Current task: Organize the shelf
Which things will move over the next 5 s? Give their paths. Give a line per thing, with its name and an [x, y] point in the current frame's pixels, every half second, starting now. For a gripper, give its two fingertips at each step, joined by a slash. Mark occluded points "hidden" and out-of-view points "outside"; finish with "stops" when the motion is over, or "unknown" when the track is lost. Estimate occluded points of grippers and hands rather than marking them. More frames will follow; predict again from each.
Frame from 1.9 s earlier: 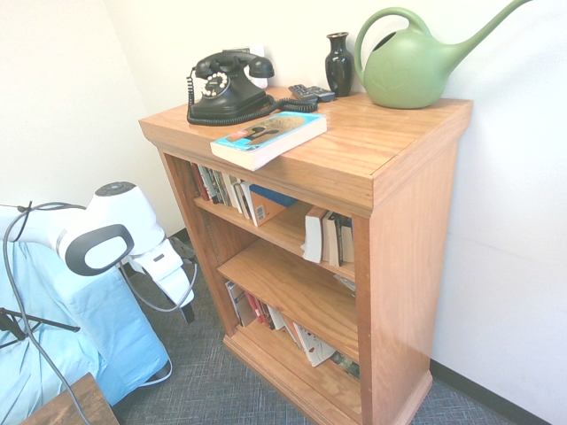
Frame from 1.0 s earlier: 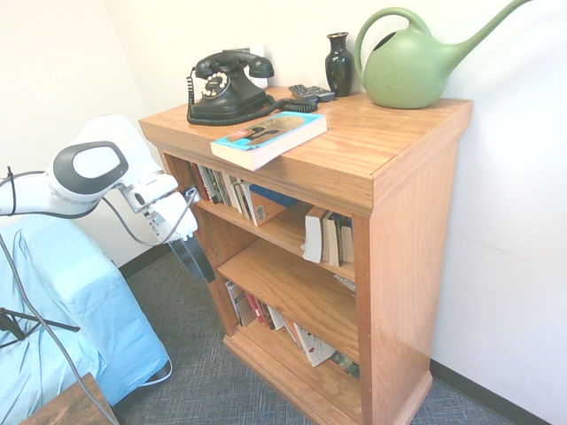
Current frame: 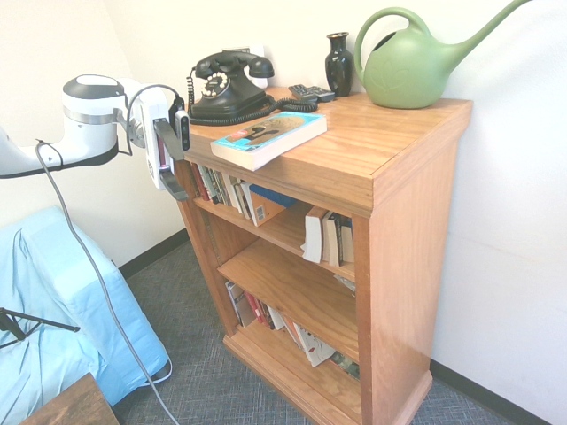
gripper: [179, 160]/[183, 196] [210, 143]/[212, 182] [231, 144]/[230, 183] [236, 138]/[234, 178] [242, 127]/[241, 169] [238, 130]/[238, 171] [236, 132]/[239, 172] [249, 126]/[252, 165] [249, 131]/[251, 161] [246, 142]/[247, 156] [243, 151]/[244, 158]

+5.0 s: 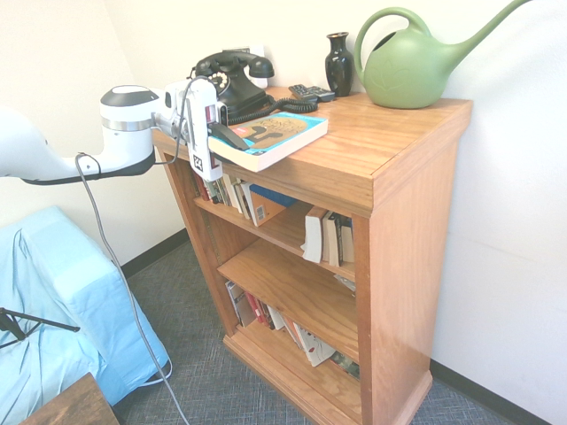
turquoise paperback book: [268, 140] [247, 129] [183, 135] [165, 187] [180, 204] [196, 221] [212, 236] [226, 231] [245, 223] [253, 218] [259, 212]
gripper: [243, 151]/[244, 158] [218, 143]/[219, 150] [160, 159]/[162, 164] [148, 223]/[148, 225] [169, 252]/[168, 253] [186, 255]/[184, 255] [204, 271]/[202, 271] [218, 266]/[216, 266] [237, 257]/[235, 257] [248, 244]/[245, 244] [252, 237]/[249, 236]

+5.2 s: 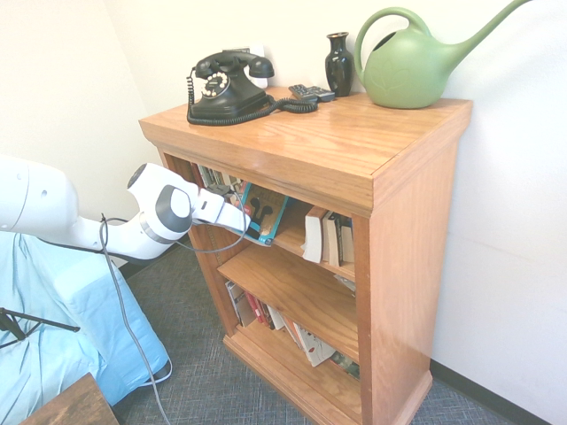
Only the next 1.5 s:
gripper: [254, 233]/[251, 233] [255, 222]/[251, 221] [255, 220]/[251, 219] [255, 219]/[246, 217]

